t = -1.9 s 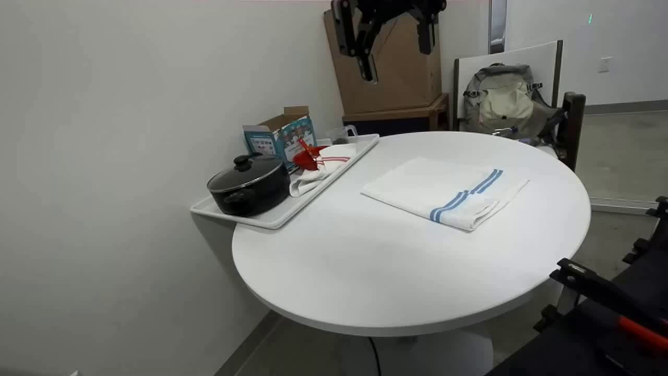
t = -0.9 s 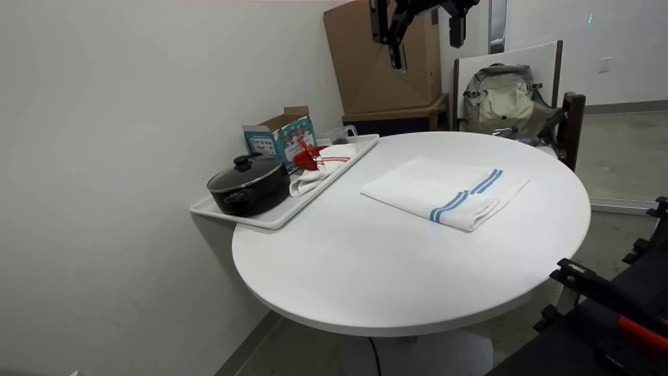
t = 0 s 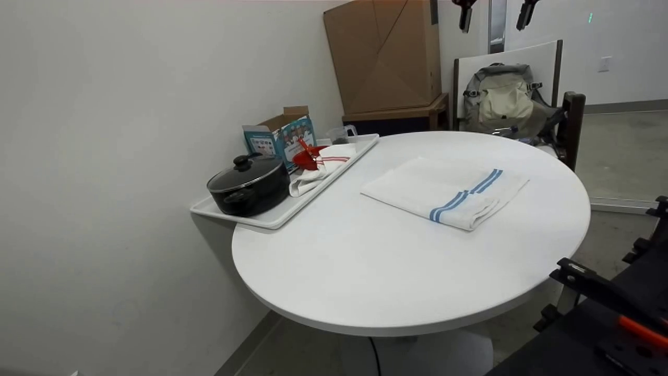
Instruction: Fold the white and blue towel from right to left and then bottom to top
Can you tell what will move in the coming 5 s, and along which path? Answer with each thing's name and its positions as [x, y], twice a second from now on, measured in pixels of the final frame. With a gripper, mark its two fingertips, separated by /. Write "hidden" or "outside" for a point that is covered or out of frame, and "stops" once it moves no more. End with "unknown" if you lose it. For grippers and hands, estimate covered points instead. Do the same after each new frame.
gripper: [519, 30]/[468, 34] [523, 88]/[478, 91] [519, 119]/[477, 122] [516, 148]/[476, 149] [538, 173]/[496, 174] [545, 170]/[503, 172] [531, 169]/[491, 171] [529, 176]/[489, 179] [534, 181]/[493, 184] [537, 176]/[497, 179] [532, 175]/[493, 179]

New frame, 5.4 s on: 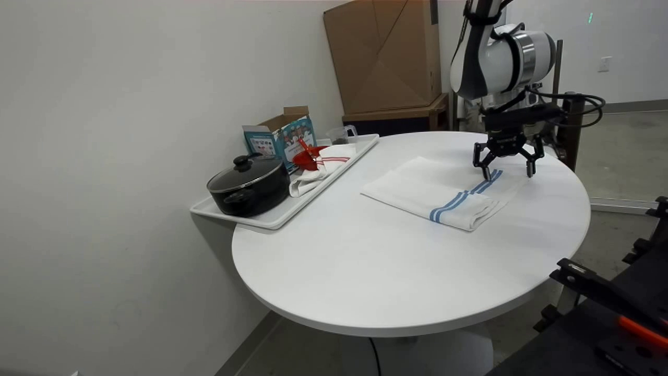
white towel with blue stripes: [446, 191] [443, 191] [436, 189] [428, 186] [413, 202] [403, 221] [406, 226] [409, 229] stops
gripper: [530, 176]/[492, 182] [514, 181]/[495, 184] [484, 174]/[479, 174] [457, 145]/[452, 145] [407, 169]/[402, 170] [409, 209]/[404, 212] [427, 205]/[424, 209] [422, 205]/[417, 216] [417, 197]/[405, 224] [407, 178]/[391, 208] [411, 178]/[397, 210]

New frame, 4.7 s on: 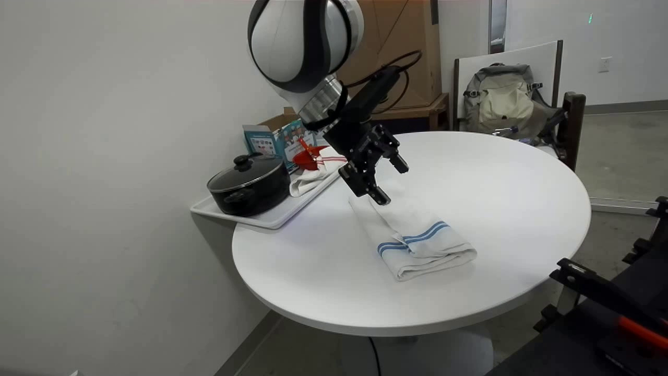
gripper: [405, 172]/[389, 202] [412, 187]/[400, 221] [413, 196]/[405, 231] [422, 200]/[416, 236] [425, 207]/[422, 241] [421, 222]/[422, 256] [418, 237]/[423, 272] [425, 239]/[433, 273] [420, 237]/[430, 270] [417, 242]/[423, 260] [419, 249]/[419, 253]

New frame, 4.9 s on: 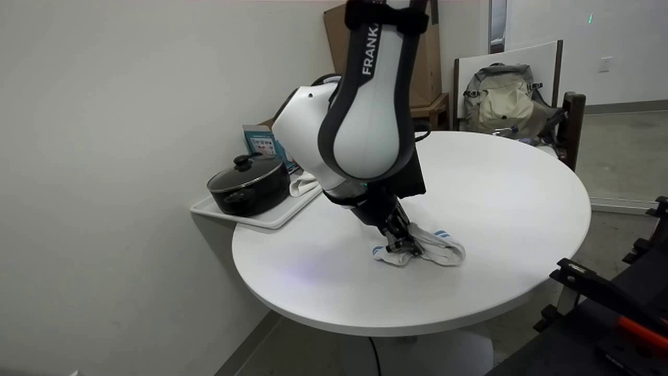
white towel with blue stripes: [406, 227] [405, 214] [404, 201] [403, 193] [404, 194] [404, 195] [405, 199] [405, 201] [400, 199] [384, 195] [375, 196]
gripper: [418, 248]/[419, 252] [419, 238]/[419, 242] [417, 207]/[417, 211] [403, 166]/[402, 169] [402, 175]/[401, 178] [407, 173]/[407, 175] [410, 177]/[409, 179] [405, 175]/[405, 176] [402, 176]/[406, 182] [373, 172]/[381, 187] [358, 162]/[361, 181]

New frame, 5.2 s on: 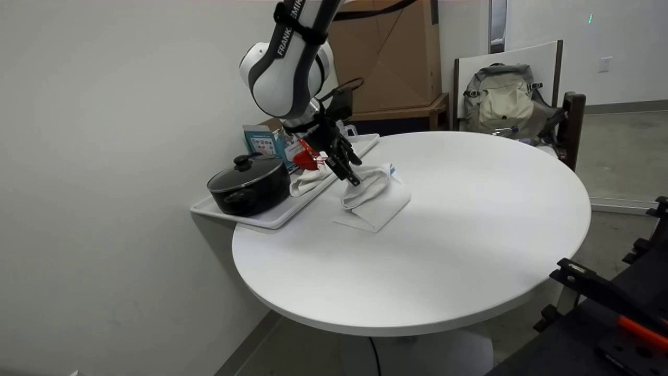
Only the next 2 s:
gripper: [360, 164]/[361, 183] [374, 167]/[370, 186] [365, 157]/[346, 175] [371, 141]/[343, 157] [383, 150]/[349, 170]

